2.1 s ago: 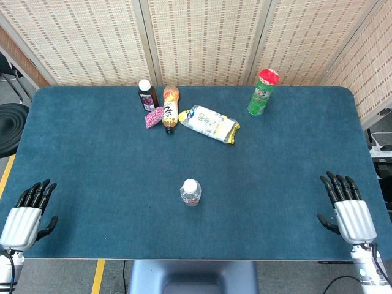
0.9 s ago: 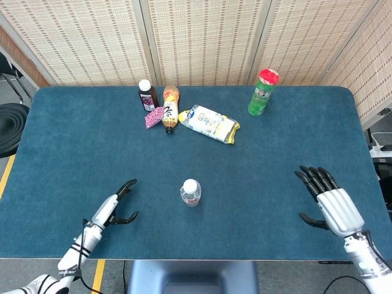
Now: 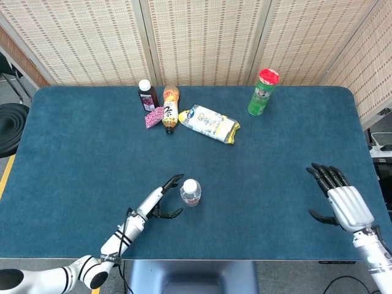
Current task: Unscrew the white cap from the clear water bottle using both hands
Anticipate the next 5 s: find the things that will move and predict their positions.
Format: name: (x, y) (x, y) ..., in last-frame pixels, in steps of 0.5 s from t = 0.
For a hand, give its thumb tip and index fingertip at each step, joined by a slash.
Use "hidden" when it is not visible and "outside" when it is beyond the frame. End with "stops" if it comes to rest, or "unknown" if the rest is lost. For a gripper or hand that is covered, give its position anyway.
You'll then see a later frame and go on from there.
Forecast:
clear water bottle: (190, 194) (190, 194) (194, 195) (191, 187) (192, 182) (193, 181) (190, 181) (194, 183) (194, 185) (194, 186) (196, 192)
white bottle cap: (190, 186) (190, 186) (194, 189) (192, 178) (195, 173) (197, 172) (195, 173) (195, 175) (196, 176) (197, 178) (197, 183)
left robot hand: (183, 209)/(184, 175) (194, 207)/(195, 173) (198, 205)/(202, 183) (196, 195)/(197, 173) (198, 191)/(195, 166) (199, 190)/(194, 166) (196, 192)/(192, 166) (200, 193)/(195, 168) (200, 194)/(196, 170) (200, 196)/(196, 171) (202, 202)/(200, 177)
right robot hand: (309, 211)/(307, 168) (316, 209)/(315, 166) (315, 208)/(314, 165) (267, 195)/(258, 162) (216, 185)/(203, 167) (200, 183)/(187, 166) (201, 180)/(189, 166) (201, 181)/(190, 168) (202, 183)/(190, 169) (202, 185)/(191, 171) (204, 187)/(194, 174)

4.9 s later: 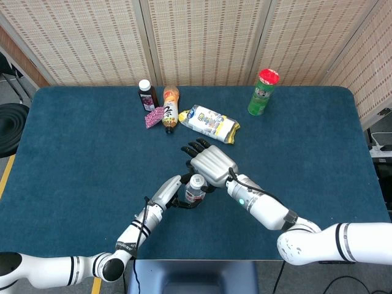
clear water bottle: (195, 190) (199, 199) (192, 188) (195, 190) (196, 192) (197, 193) (200, 200) (202, 201) (177, 171) (173, 178) (172, 173)
white bottle cap: (197, 181) (198, 190) (192, 179) (196, 182) (198, 184) (199, 184) (197, 181) (161, 138) (113, 167) (136, 179) (134, 184)
left robot hand: (202, 200)/(198, 175) (204, 209)/(207, 184) (198, 197)/(200, 175) (200, 200)/(198, 176) (202, 201)/(199, 178) (202, 202)/(200, 179) (204, 210)/(205, 185) (206, 212)/(211, 186) (184, 179)/(186, 159) (179, 187)/(181, 168) (175, 185)/(174, 155)
right robot hand: (202, 188)/(191, 173) (213, 184)/(205, 176) (213, 194)/(186, 153) (202, 191)/(190, 175) (202, 192)/(190, 176) (202, 193)/(190, 177) (204, 190)/(193, 177) (206, 183)/(201, 176) (232, 186)/(212, 145) (260, 192)/(247, 148) (265, 194)/(251, 150)

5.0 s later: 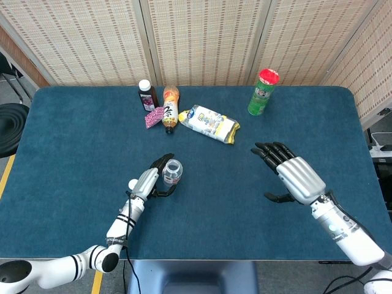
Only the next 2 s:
left robot hand: (175, 185)/(174, 155) (171, 184)/(171, 153) (165, 180)/(164, 149) (122, 181)/(121, 149) (67, 211)/(67, 178)
right robot hand: (265, 194)/(251, 150) (266, 195)/(252, 151) (269, 197)/(256, 153) (294, 205)/(287, 161) (326, 214)/(328, 175)

